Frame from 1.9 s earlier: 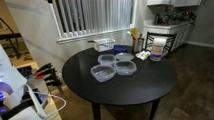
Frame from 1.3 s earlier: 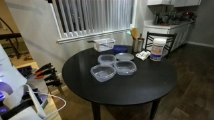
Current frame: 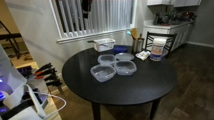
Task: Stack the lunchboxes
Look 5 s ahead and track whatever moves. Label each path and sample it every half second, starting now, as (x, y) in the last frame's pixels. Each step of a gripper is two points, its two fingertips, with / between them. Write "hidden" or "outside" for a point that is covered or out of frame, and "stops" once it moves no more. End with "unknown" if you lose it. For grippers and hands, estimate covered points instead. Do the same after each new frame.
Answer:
clear plastic lunchbox: (103, 73) (103, 73) (103, 73) (103, 73) (103, 73) (103, 73) (103, 73) (103, 73) (104, 74) (103, 72) (104, 61)
gripper: (86, 18)/(89, 12) (88, 25)/(90, 19) (88, 25)/(90, 19) (95, 41)/(97, 35) (103, 60)/(107, 55) (108, 68)/(113, 64) (107, 70)/(112, 66) (108, 70)/(112, 67) (109, 70)/(110, 69) (106, 68)/(106, 68) (103, 55)/(103, 55)

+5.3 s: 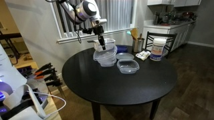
clear plastic lunchbox: (105, 54) (107, 54) (108, 53) (107, 55) (106, 56) (106, 57) (107, 58) (107, 59) stops
gripper: (105, 50)/(105, 50) (106, 46)/(106, 46) (106, 48)/(106, 48) (106, 49)/(106, 49) (104, 49)/(104, 48) (105, 51)/(105, 49) (105, 52)/(105, 50) (105, 53)/(105, 52) (110, 54)/(110, 54) (118, 56)/(118, 55) (120, 56)/(120, 54)

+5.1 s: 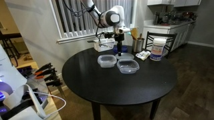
clear plastic lunchbox: (128, 66) (128, 66) (128, 66) (128, 66) (128, 66) (127, 67) (126, 68) (124, 64) (120, 56) (113, 54) (107, 51)
gripper: (120, 56)/(121, 54) (122, 58)/(123, 56) (124, 58)/(124, 55) (125, 61)/(125, 58) (124, 63)/(124, 61) (126, 63)/(126, 63) (126, 65)/(126, 65) (123, 61)/(123, 61) (117, 51)/(117, 51) (107, 46)/(107, 45) (104, 46)/(104, 46)

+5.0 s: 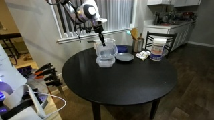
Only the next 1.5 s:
clear plastic lunchbox: (107, 51) (104, 54) (105, 57) (105, 60)
gripper: (104, 46)/(104, 46) (102, 49)/(102, 48) (104, 50)/(104, 49) (105, 51)/(105, 48)

